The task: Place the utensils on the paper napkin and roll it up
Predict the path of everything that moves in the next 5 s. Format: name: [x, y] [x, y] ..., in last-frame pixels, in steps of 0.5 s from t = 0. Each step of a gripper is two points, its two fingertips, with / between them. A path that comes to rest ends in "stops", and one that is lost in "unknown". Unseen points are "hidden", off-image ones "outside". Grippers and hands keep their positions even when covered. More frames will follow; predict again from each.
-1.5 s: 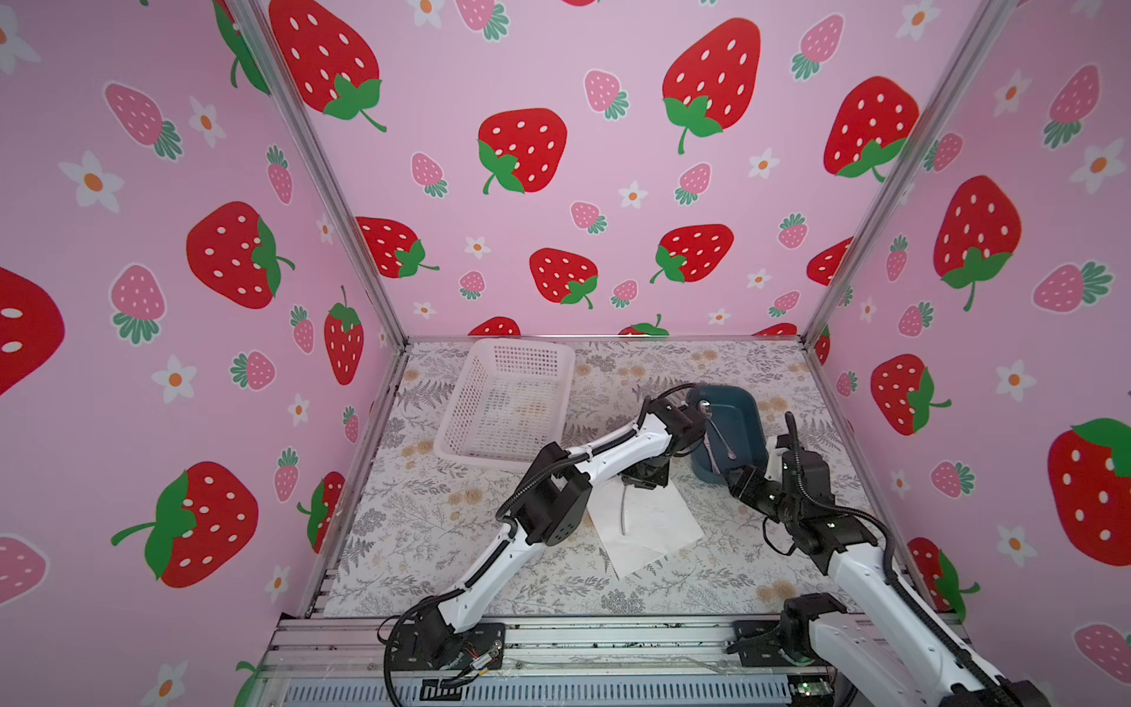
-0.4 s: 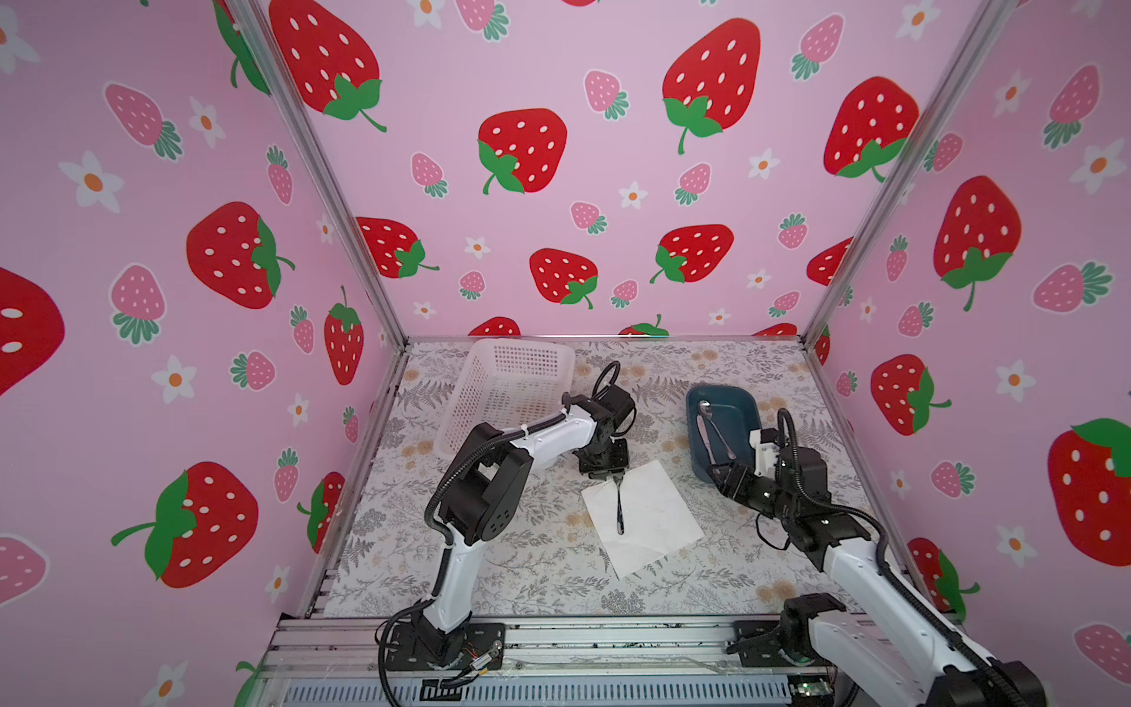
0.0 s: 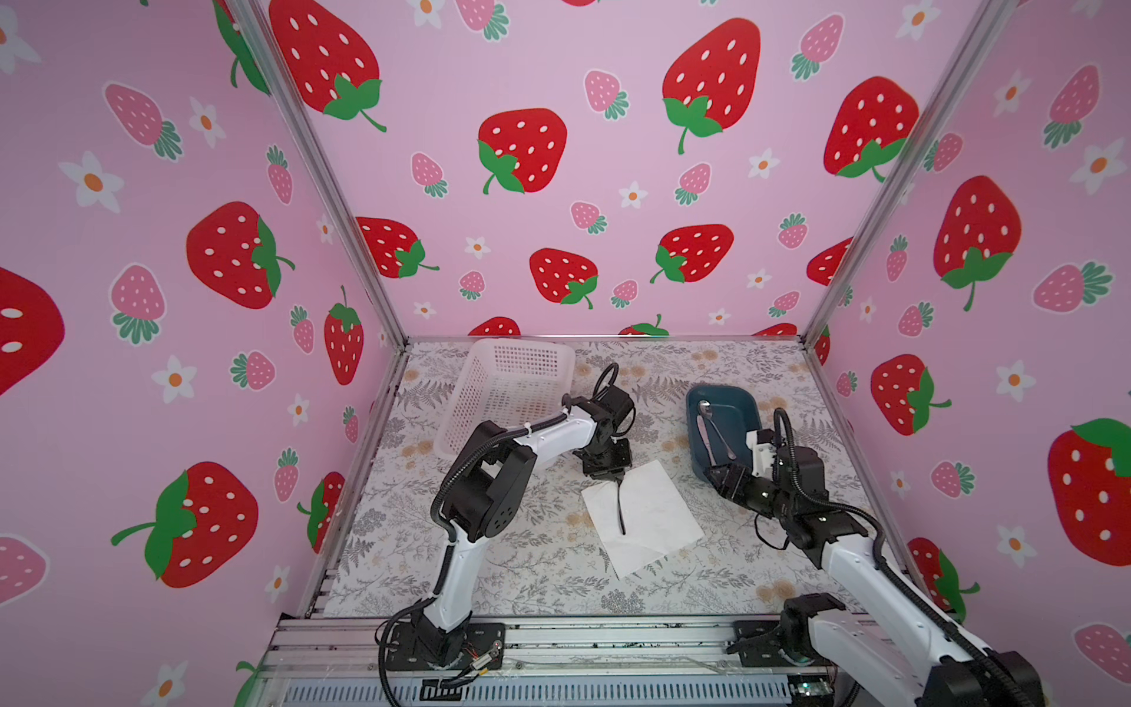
robot's left gripper: [617, 479]/[624, 478] [618, 470]/[619, 469] [617, 486]/[618, 486] [616, 489]/[624, 492] [616, 480]/[634, 484] [608, 499]/[623, 501] [612, 503]/[620, 505] [619, 502]/[620, 503] [635, 493]/[636, 493] [631, 498]/[631, 498] [625, 496]/[633, 498]

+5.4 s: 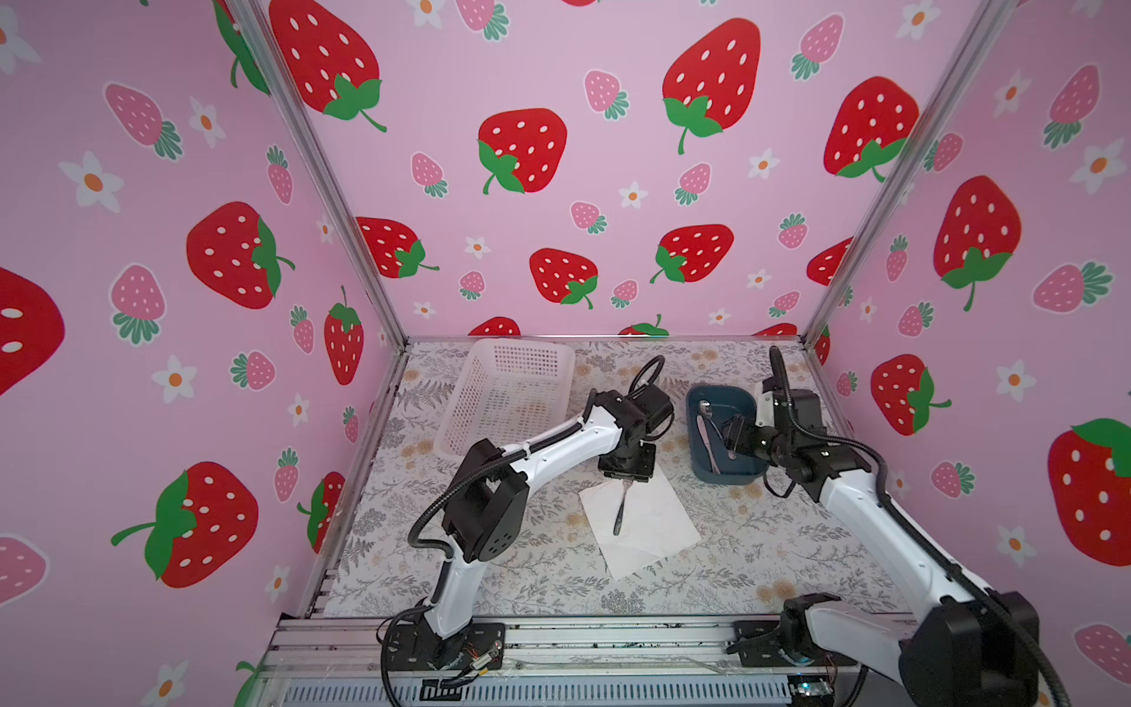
metal spoon: [716, 428] [716, 428] [716, 428] [716, 428] [716, 428] [718, 430] [718, 430] [719, 423] [691, 449] [642, 507] [636, 506]
robot's left gripper: [624, 477]/[642, 480] [610, 483]/[627, 484] [615, 496]/[632, 497] [621, 500]/[636, 501] [625, 505]/[633, 506] [626, 505]/[633, 506] [623, 503]/[634, 505] [608, 478]/[625, 481] [582, 480]/[601, 481] [565, 482]/[584, 481] [560, 483]/[578, 481]
robot's right gripper: [721, 425]/[741, 433] [725, 427]/[738, 430] [714, 424]/[724, 425] [711, 426]/[720, 427] [715, 426]/[719, 426] [713, 424]/[718, 424] [715, 422]/[716, 422] [721, 414]/[722, 414] [680, 440]/[681, 440] [638, 495]/[639, 496] [635, 494]/[635, 495]

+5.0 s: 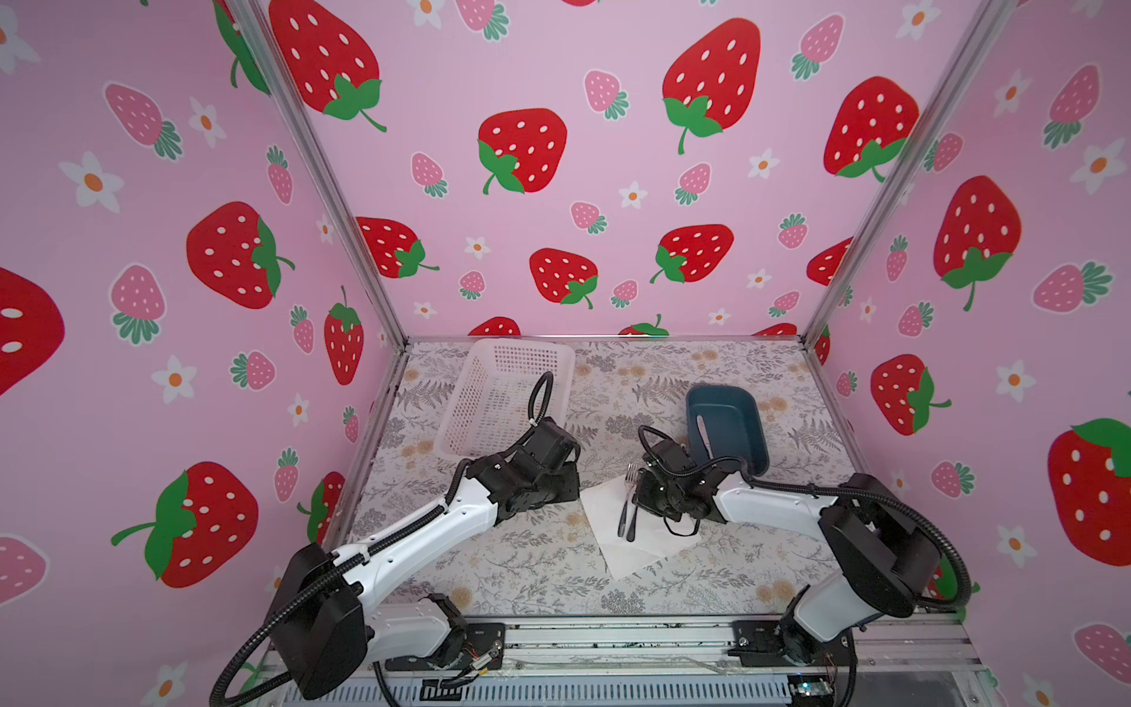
robot's left gripper: [560, 483]/[578, 481] [561, 485]/[580, 482] [574, 484]/[596, 481] [602, 490]/[614, 489] [609, 492]/[611, 492] [602, 502]/[602, 502] [594, 507]/[597, 506] [589, 486]/[595, 486] [572, 488]/[581, 487] stops
robot's right gripper: [635, 494]/[635, 495] [633, 495]/[637, 497] [676, 440]/[689, 448] [715, 445]/[727, 451] [717, 445]/[728, 449] [707, 438]/[722, 441] [703, 446]/[716, 447] [719, 439]/[723, 439] stops

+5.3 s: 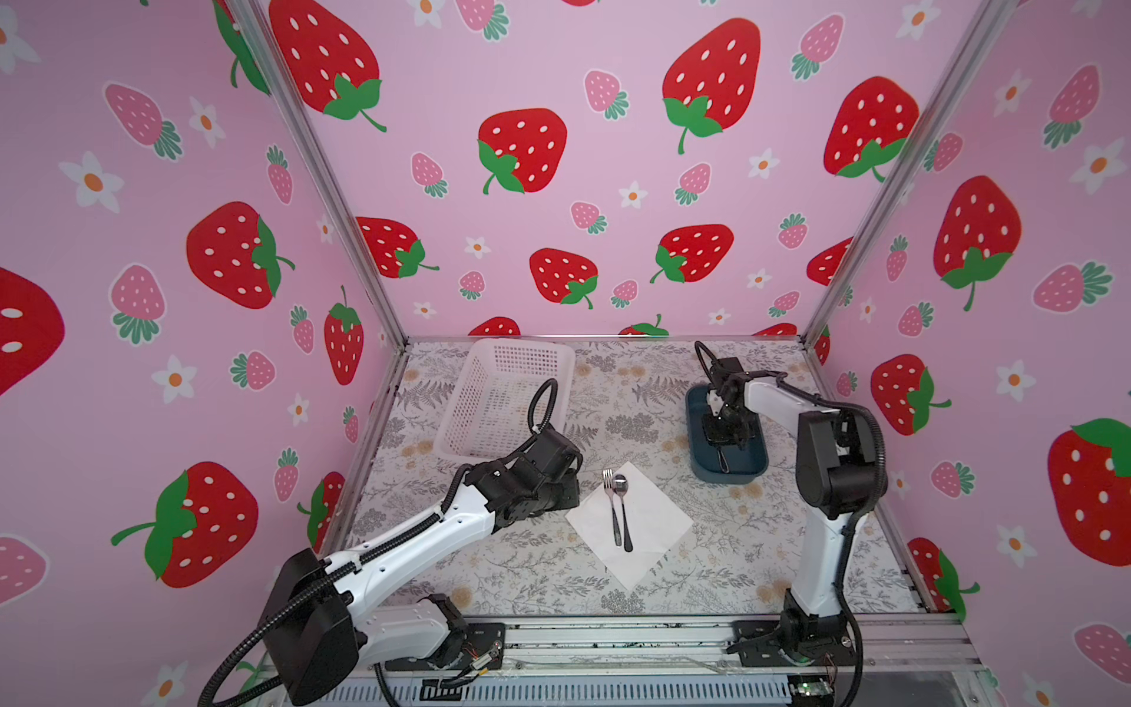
metal knife: [719, 442] [720, 436] [720, 424] [707, 424] [669, 464] [641, 494] [636, 500] stops
robot's left gripper: [561, 489]/[573, 488] [561, 489]/[574, 487] [563, 488]/[576, 487] [565, 487]/[579, 485] [567, 491]/[580, 489] [567, 495]/[580, 493] [567, 495]/[580, 493] [567, 496]/[580, 494] [573, 503]/[585, 501] [582, 542]/[595, 541] [582, 534]/[596, 531]
robot's right gripper: [717, 441]/[720, 441] [720, 431]/[723, 431] [720, 427]/[723, 427] [704, 427]/[707, 427] [654, 493]/[657, 493] [634, 498]/[637, 498] [631, 505]/[634, 505] [628, 501]/[637, 503] [637, 489]/[645, 491] [649, 531]/[658, 534] [640, 561]/[650, 566]

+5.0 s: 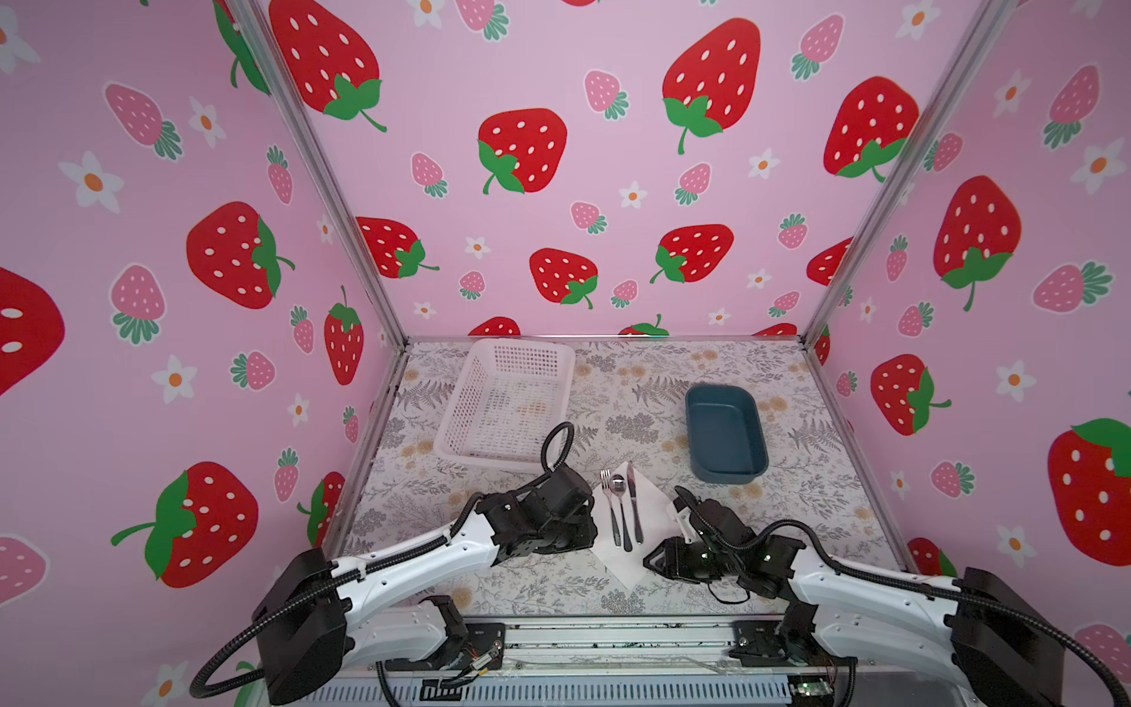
robot's left gripper: [582, 534]/[596, 531] [586, 525]/[600, 521] [587, 519]/[601, 516] [584, 513]/[599, 510] [585, 514]/[600, 512] [585, 517]/[601, 515] [586, 522]/[603, 519] [595, 532]/[613, 529] [602, 542]/[619, 541] [606, 535]/[624, 535] [615, 531]/[632, 533]
robot's right gripper: [639, 561]/[650, 566] [638, 576]/[650, 584] [631, 575]/[643, 585] [626, 575]/[637, 587] [622, 568]/[632, 581] [616, 556]/[625, 569] [615, 537]/[623, 549] [619, 529]/[627, 540] [629, 534]/[634, 541] stops

